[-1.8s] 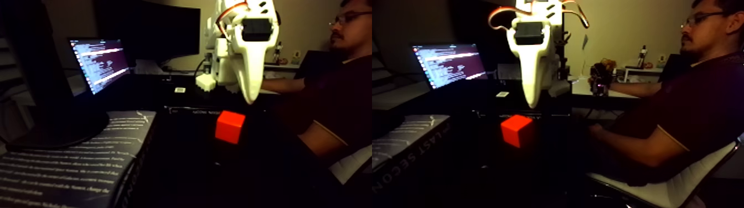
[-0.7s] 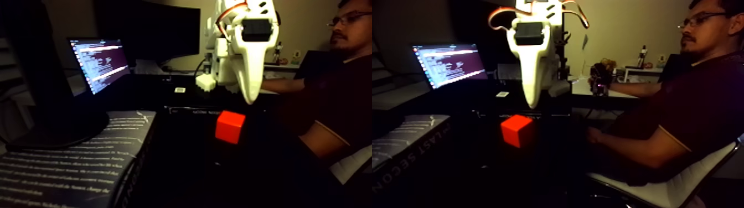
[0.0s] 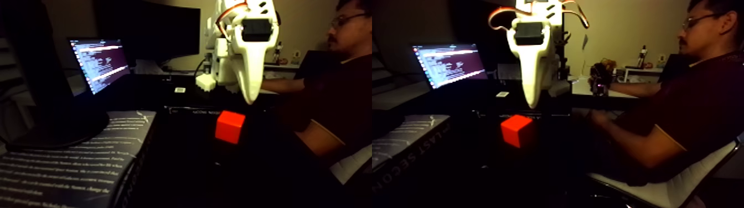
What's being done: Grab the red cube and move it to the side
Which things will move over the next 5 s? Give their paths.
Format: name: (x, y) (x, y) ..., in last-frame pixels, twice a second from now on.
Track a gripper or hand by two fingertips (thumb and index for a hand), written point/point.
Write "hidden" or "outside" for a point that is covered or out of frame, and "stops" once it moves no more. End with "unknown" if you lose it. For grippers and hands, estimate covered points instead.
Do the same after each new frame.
white robot gripper: (248, 101)/(251, 103) (248, 101)/(251, 103) (248, 101)/(251, 103) (248, 101)/(251, 103) (248, 95)/(252, 98) (247, 89)/(252, 89) (247, 89)/(253, 88) (245, 91)/(252, 91) (239, 96)/(257, 97) (227, 96)/(256, 101) (222, 103)/(262, 108)
human hand on the left: (593, 113)/(585, 116) (598, 79)/(591, 81) (598, 79)/(591, 81) (598, 79)/(591, 81) (598, 77)/(591, 79) (602, 66)/(595, 68) (603, 63)/(596, 65) (603, 62)/(595, 64) (601, 59)/(593, 61) stops
human hand on the right: (604, 85)/(596, 85) (607, 85)/(599, 85) (607, 85)/(599, 85) (607, 85)/(599, 85) (607, 82)/(599, 82) (609, 77)/(601, 76) (609, 75)/(601, 73) (609, 73)/(601, 72) (607, 71)/(599, 70) outside outside

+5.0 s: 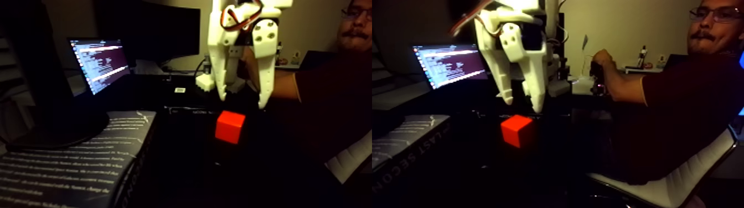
white robot gripper: (222, 103)/(262, 108) (222, 106)/(263, 113) (220, 112)/(259, 122) (214, 113)/(251, 122) (215, 113)/(250, 123) (216, 115)/(255, 125) (216, 118)/(263, 129) (214, 122)/(261, 135) (211, 124)/(255, 137) (210, 124)/(244, 135) (213, 114)/(240, 125)

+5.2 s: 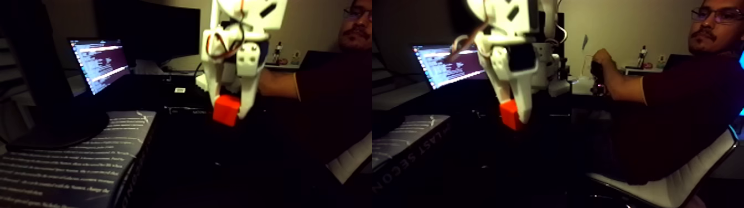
red cube: (227, 110) (219, 58) (189, 42) (152, 74) (124, 102) (115, 116) (108, 122) stops
white robot gripper: (215, 107)/(242, 119) (207, 56)/(236, 66) (183, 42)/(198, 50) (148, 77)/(151, 85) (121, 108)/(116, 116) (111, 121)/(105, 131) (114, 116)/(102, 131) (142, 69)/(142, 77) (203, 37)/(232, 32) (248, 68)/(254, 67) (234, 93)/(236, 95)
human hand on the left: (600, 55)/(592, 59) (602, 57)/(594, 59) (601, 53)/(593, 57) (602, 52)/(594, 55) (602, 51)/(594, 55) (603, 51)/(595, 55) (603, 51)/(595, 55) (600, 52)/(592, 57) (600, 62)/(593, 65) (599, 76)/(592, 79) (598, 80)/(591, 82)
human hand on the right: outside (610, 64)/(603, 62) (610, 64)/(603, 62) (608, 65)/(601, 63) (607, 65)/(600, 64) (607, 66)/(600, 65) (607, 66)/(600, 64) (610, 62)/(603, 60) (611, 69)/(603, 67) (610, 80)/(602, 79) (608, 85)/(600, 85)

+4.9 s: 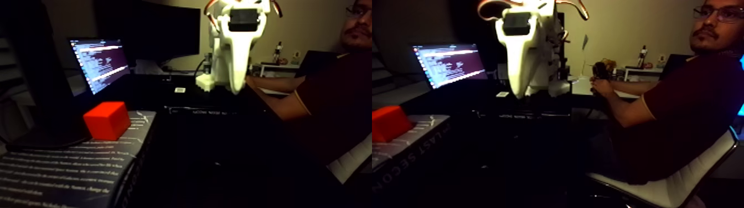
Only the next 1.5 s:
human hand on the left: (598, 80)/(591, 81) (598, 80)/(591, 82) (580, 87)/(572, 90) (570, 92)/(561, 94)

